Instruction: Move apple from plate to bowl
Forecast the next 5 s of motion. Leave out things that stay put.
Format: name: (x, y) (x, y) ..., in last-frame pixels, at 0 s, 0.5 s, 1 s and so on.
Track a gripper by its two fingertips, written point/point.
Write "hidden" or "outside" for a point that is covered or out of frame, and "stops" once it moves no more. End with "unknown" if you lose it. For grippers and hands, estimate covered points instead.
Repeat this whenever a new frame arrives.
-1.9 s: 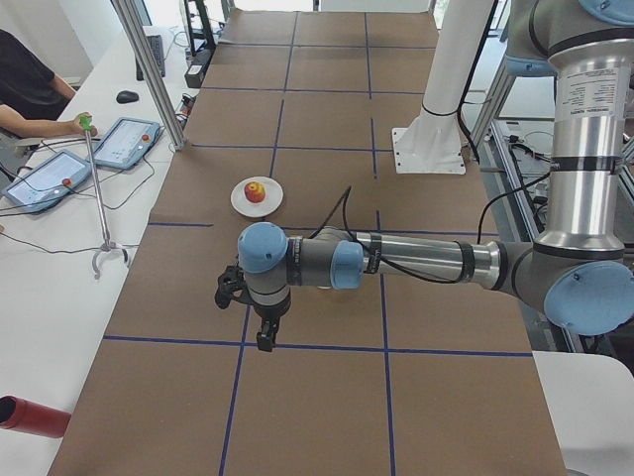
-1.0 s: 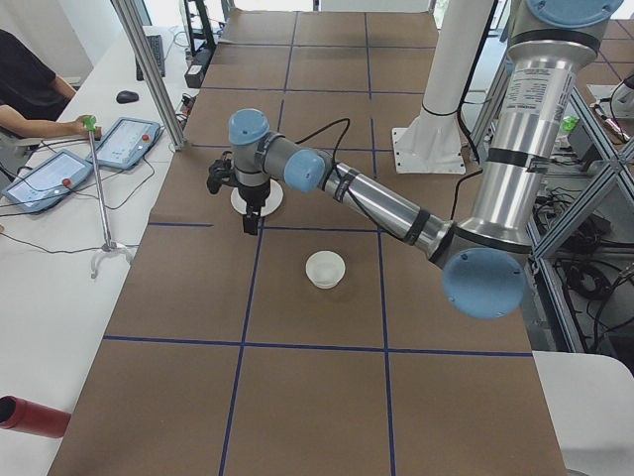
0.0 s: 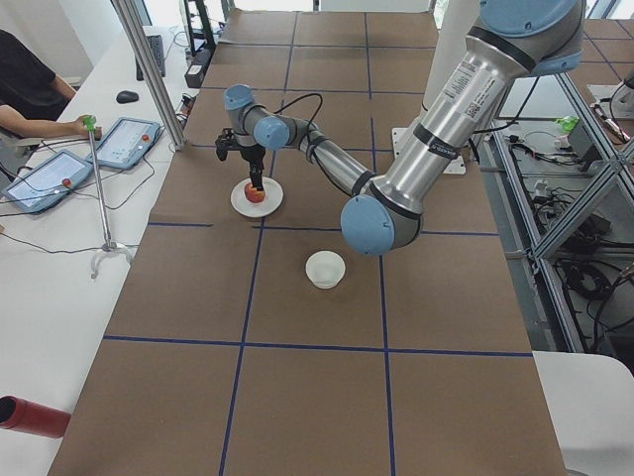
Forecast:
red-yellow apple: (255, 192) (255, 192) (255, 192) (255, 192) (254, 192) (253, 189) (264, 187) (282, 200) (309, 230) (321, 247) (323, 255)
robot gripper: (258, 191)/(258, 185) (251, 193)/(252, 187) (252, 196)/(252, 189) (253, 200)/(253, 192) (253, 202)/(253, 193) (252, 198)/(253, 189) (263, 197)/(264, 187) (283, 211)/(282, 201) (313, 242)/(309, 230) (327, 259)/(321, 247) (329, 267)/(323, 255)

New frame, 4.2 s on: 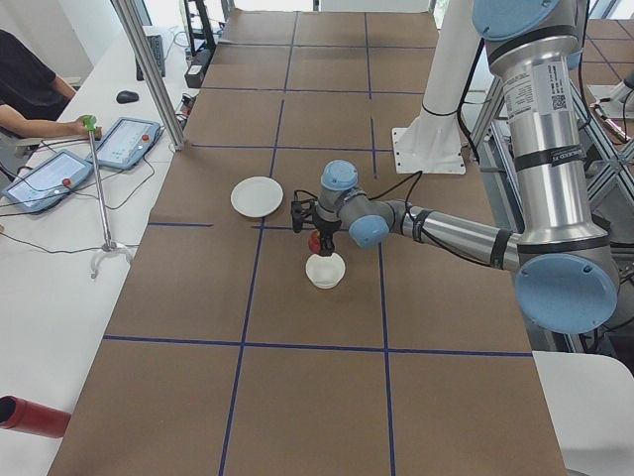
red-yellow apple: (320, 242) (322, 250) (324, 258) (324, 264) (321, 266) (318, 268) (318, 268) (318, 268) (318, 268) hidden hidden
robot gripper: (326, 255)/(320, 243) (328, 263)/(322, 251) (330, 270)/(324, 258) (331, 275)/(325, 263) (331, 273)/(326, 261) (327, 269)/(323, 257) (293, 249)/(294, 240) (259, 244)/(265, 237) (236, 294)/(241, 287) (260, 345)/(264, 338) (273, 372)/(276, 364)

